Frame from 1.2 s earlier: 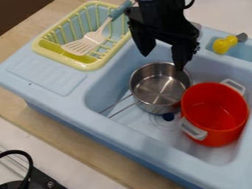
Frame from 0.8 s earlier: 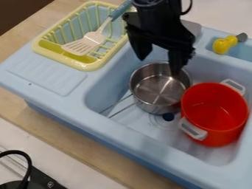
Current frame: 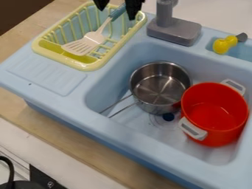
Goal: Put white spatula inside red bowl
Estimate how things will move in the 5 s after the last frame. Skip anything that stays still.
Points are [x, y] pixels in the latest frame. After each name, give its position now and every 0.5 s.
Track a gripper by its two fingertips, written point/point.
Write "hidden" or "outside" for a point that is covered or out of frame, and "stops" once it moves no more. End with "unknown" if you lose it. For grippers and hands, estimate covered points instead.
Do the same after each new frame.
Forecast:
white spatula with blue handle: [97, 33] [97, 33] [97, 33] [95, 32] [93, 31] [91, 31] [89, 42] [88, 57] [107, 70] [157, 81] [197, 86]
black robot gripper: [101, 10]/[132, 20] [100, 9]/[129, 19] [99, 8]/[126, 17] [98, 11]/[120, 19] [97, 14]/[114, 20] [96, 17]/[108, 21] [99, 28]/[110, 34] [102, 41]/[114, 49] [124, 51]/[137, 60] [174, 59]/[188, 67] [212, 63]/[227, 70]

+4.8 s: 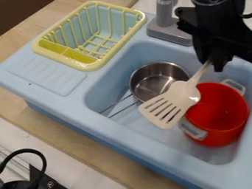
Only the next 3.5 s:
white spatula with blue handle: [187, 87] [205, 86] [217, 87] [223, 84] [228, 78] [225, 83] [223, 94] [223, 94]
black robot gripper: [204, 64]/[218, 71] [219, 63]/[233, 70] [230, 63]/[245, 70] [236, 60]/[250, 67] [241, 54]/[251, 62] [235, 56]/[251, 64] [224, 56]/[251, 70] [220, 58]/[251, 72]

